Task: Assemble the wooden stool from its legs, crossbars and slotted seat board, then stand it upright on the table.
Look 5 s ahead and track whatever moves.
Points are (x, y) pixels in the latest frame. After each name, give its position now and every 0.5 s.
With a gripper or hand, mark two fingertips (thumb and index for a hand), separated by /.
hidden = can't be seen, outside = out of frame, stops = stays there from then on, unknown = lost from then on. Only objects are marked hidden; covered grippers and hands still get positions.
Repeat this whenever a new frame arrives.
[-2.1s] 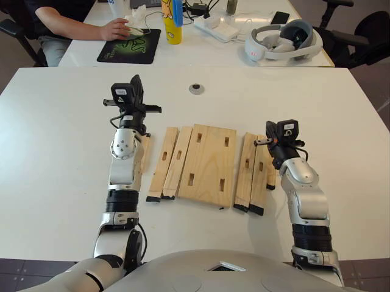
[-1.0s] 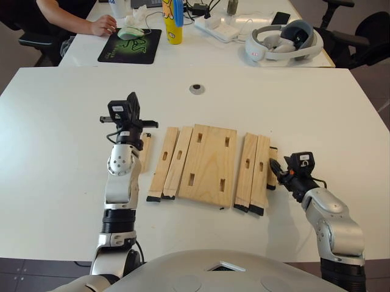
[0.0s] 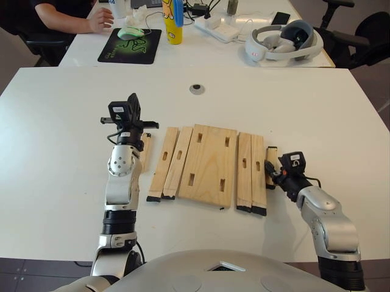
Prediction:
short wooden crossbar: (271, 167) (274, 169) (275, 157) (266, 96) (231, 93) (217, 98) (218, 98) (220, 99) (212, 96) (190, 100) (169, 140)
left gripper: (132, 94)/(135, 93) (132, 93)/(135, 92) (138, 86)/(143, 85) (170, 54)/(181, 53) (207, 61)/(215, 60) (220, 75)/(228, 75) (218, 76)/(225, 76) (216, 77)/(223, 78) (205, 75)/(211, 77) (182, 81)/(188, 83) (163, 125)/(169, 127)
right gripper: (264, 160)/(278, 157) (265, 163)/(278, 161) (268, 153)/(280, 152) (259, 92)/(272, 90) (224, 90)/(237, 85) (207, 97)/(221, 90) (209, 97)/(223, 90) (211, 97)/(224, 91) (217, 112)/(230, 103) (242, 131)/(255, 126) (253, 129)/(267, 125)

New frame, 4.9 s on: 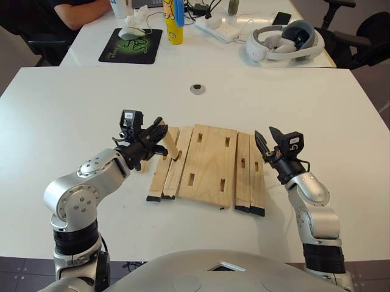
left gripper: (162, 124)/(168, 126) (162, 126)/(168, 128) (158, 126)/(163, 127) (159, 127)/(165, 128) (166, 131)/(172, 132) (170, 132)/(177, 133) (170, 131)/(178, 133) (167, 119)/(180, 124) (183, 84)/(193, 87) (182, 79)/(186, 80) (179, 86)/(183, 87)
right gripper: (255, 130)/(269, 127) (246, 127)/(259, 122) (239, 127)/(251, 120) (234, 127)/(246, 121) (230, 130)/(242, 123) (227, 132)/(239, 125) (227, 135)/(238, 128) (227, 138)/(239, 131) stops

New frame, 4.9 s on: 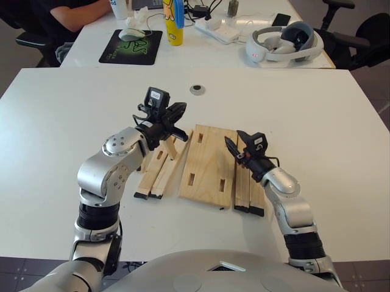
left gripper: (183, 102)/(186, 103) (163, 23)/(168, 23) (174, 33)/(178, 34) (176, 51)/(180, 52) (177, 55)/(181, 56) (179, 58)/(183, 60) (177, 32)/(181, 32) (189, 86)/(193, 87) (175, 73)/(181, 76) (155, 38)/(163, 43) (159, 114)/(170, 123)
right gripper: (224, 136)/(236, 130) (223, 137)/(235, 131) (223, 135)/(235, 129) (223, 134)/(235, 128) (223, 133)/(235, 127) (222, 133)/(235, 127) (222, 134)/(234, 128) (221, 135)/(234, 128) (223, 137)/(235, 130) (225, 139)/(237, 133) (230, 139)/(243, 134)
hand on the right: outside outside outside outside outside outside outside (68, 12)/(76, 16) (66, 16)/(73, 21) (64, 21)/(70, 27) (71, 16)/(78, 21)

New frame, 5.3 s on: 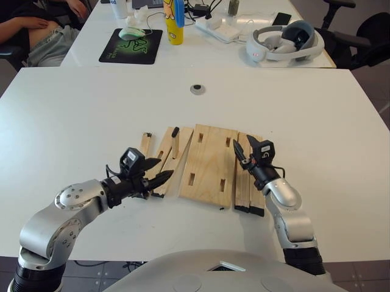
short wooden crossbar: (175, 143) (175, 143) (175, 143) (175, 143) (175, 143) (174, 143) (175, 141) (183, 125) (196, 95) (193, 54) (206, 18)
slotted wooden leg: (172, 162) (172, 162) (172, 162) (172, 162) (172, 162) (172, 162) (172, 160) (175, 148) (177, 125) (181, 91) (201, 51)
left gripper: (161, 160)/(174, 171) (171, 162)/(185, 172) (166, 158)/(179, 167) (165, 161)/(178, 169) (164, 166)/(176, 175) (161, 173)/(174, 180) (159, 176)/(172, 181) (161, 158)/(173, 163) (171, 127)/(182, 130) (167, 92)/(176, 93) (166, 56)/(175, 55)
right gripper: (233, 139)/(247, 135) (229, 141)/(241, 135) (229, 141)/(241, 135) (228, 140)/(241, 135) (226, 141)/(239, 136) (225, 143)/(238, 137) (225, 143)/(238, 137) (224, 144)/(237, 139) (219, 147)/(231, 142) (228, 130)/(240, 127) (247, 97)/(269, 89)
hand on the left: (43, 19)/(48, 23) (44, 20)/(49, 24) (44, 21)/(50, 25) (44, 20)/(50, 24) (45, 20)/(50, 26) (46, 22)/(50, 28) (47, 22)/(51, 28) (50, 22)/(54, 27) (50, 23)/(55, 27) (50, 20)/(55, 24) (62, 16)/(67, 21)

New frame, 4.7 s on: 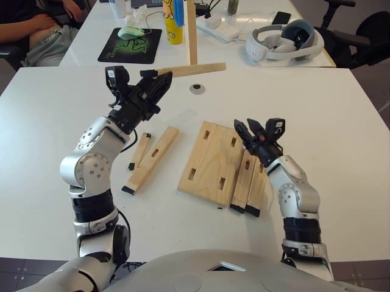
short wooden crossbar: (191, 29) (217, 11) (242, 5) (252, 8) (253, 11) (251, 14) (250, 15) (247, 24) (239, 52) (216, 129) (219, 134)
slotted wooden leg: (183, 71) (213, 38) (241, 34) (252, 44) (252, 53) (251, 57) (250, 58) (257, 65) (265, 87) (258, 144) (258, 143)
left gripper: (165, 71)/(172, 72) (167, 46)/(176, 44) (179, 42)/(190, 39) (188, 51)/(199, 49) (189, 59)/(200, 57) (189, 62)/(199, 61) (190, 63)/(200, 61) (190, 109)/(197, 113) (189, 148)/(196, 159) (168, 147)/(177, 158) (173, 148)/(182, 159)
right gripper: (235, 119)/(247, 119) (256, 82)/(284, 69) (262, 65)/(294, 44) (266, 60)/(297, 38) (273, 55)/(307, 33) (278, 53)/(300, 34) (281, 51)/(296, 36) (283, 55)/(295, 41) (285, 69)/(293, 61) (264, 118)/(262, 125) (261, 120)/(256, 132)
hand on the left: (50, 18)/(55, 22) (71, 15)/(75, 21) outside outside outside outside outside outside outside outside outside
hand on the right: (69, 16)/(78, 21) outside outside outside outside outside outside outside (69, 23)/(75, 27) (60, 18)/(65, 21) (66, 21)/(71, 26)

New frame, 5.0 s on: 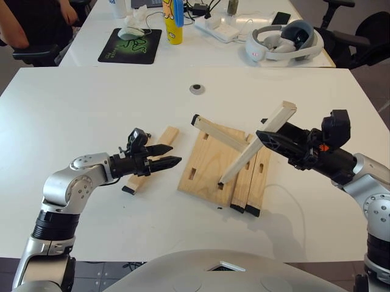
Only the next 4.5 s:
short wooden crossbar: (219, 134) (215, 145) (207, 150) (208, 142) (209, 136) (208, 135) (207, 135) (207, 133) (204, 132) (202, 131)
slotted wooden leg: (258, 143) (254, 151) (246, 156) (247, 143) (246, 135) (246, 134) (244, 133) (243, 131) (240, 128) (238, 127)
slotted wooden seat board: (213, 164) (213, 162) (208, 153) (206, 146) (205, 141) (205, 140) (204, 140) (204, 141) (200, 139) (199, 137)
left gripper: (173, 148)/(182, 159) (174, 145)/(183, 156) (154, 153)/(162, 164) (149, 144)/(158, 155) (159, 143)/(167, 152) (191, 153)/(194, 157) (208, 159)/(210, 161) (208, 158)/(211, 160) (206, 156)/(208, 158) (204, 154)/(206, 157)
right gripper: (261, 120)/(256, 132) (255, 131)/(251, 147) (245, 142)/(241, 161) (244, 130)/(243, 148) (243, 122)/(243, 140) (242, 121)/(243, 138) (240, 119)/(241, 137) (240, 113)/(238, 135) (285, 68)/(279, 92) (265, 40)/(268, 40)
hand on the right: (66, 21)/(71, 26) (66, 22)/(73, 28) (67, 25)/(74, 31) (69, 25)/(76, 31) (69, 25)/(77, 31) (69, 26)/(76, 33) (68, 27)/(76, 34) (70, 30)/(78, 38) (67, 31)/(75, 39) (66, 31)/(75, 38)

